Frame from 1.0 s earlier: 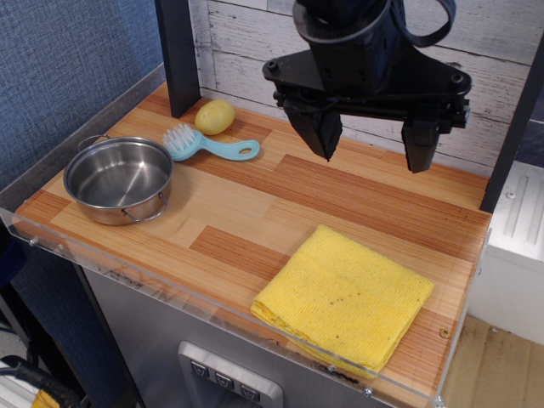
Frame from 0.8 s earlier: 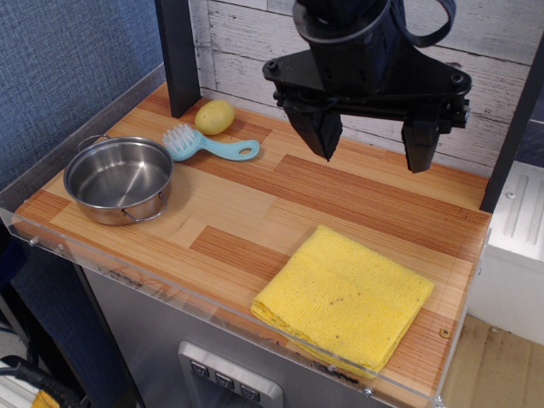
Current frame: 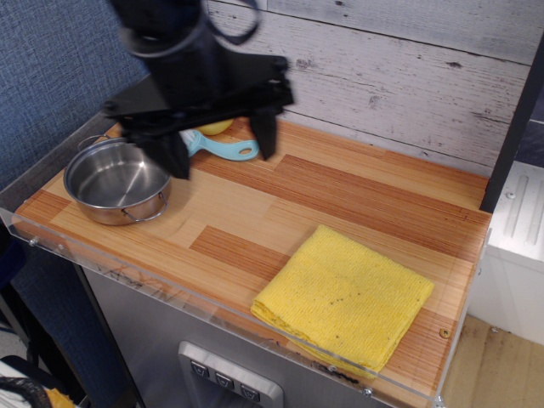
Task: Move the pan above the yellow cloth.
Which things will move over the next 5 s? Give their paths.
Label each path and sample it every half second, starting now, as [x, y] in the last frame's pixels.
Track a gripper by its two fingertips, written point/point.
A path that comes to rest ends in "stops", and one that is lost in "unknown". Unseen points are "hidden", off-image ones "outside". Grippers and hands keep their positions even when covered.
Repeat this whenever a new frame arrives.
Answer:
steel pan: [119, 180] [119, 180] [119, 180] [119, 180] [114, 181] [96, 194] [84, 201] [67, 160] [120, 120] [259, 139] [348, 178]
black gripper: [184, 178]/[268, 158] [148, 174]/[220, 153] [133, 166]/[197, 147] [129, 189]/[188, 174] [133, 203]/[180, 195] [138, 200]/[160, 198] [130, 197]/[147, 197] [113, 151]/[129, 150] [171, 113]/[189, 112] [306, 134]/[324, 136] [396, 181]/[415, 185]

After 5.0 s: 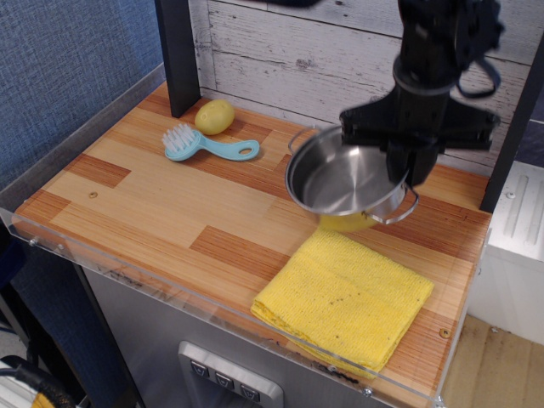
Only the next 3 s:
steel pan: [348, 178] [370, 199] [377, 206] [355, 205] stops
yellow cloth: [343, 299] [343, 299] [344, 299] [332, 304] stops
black gripper: [396, 181]/[415, 185] [414, 210]/[432, 214] [421, 224]/[438, 229] [387, 226]/[420, 232] [360, 229]/[421, 235] [367, 196]/[437, 200] [360, 142]/[441, 142]

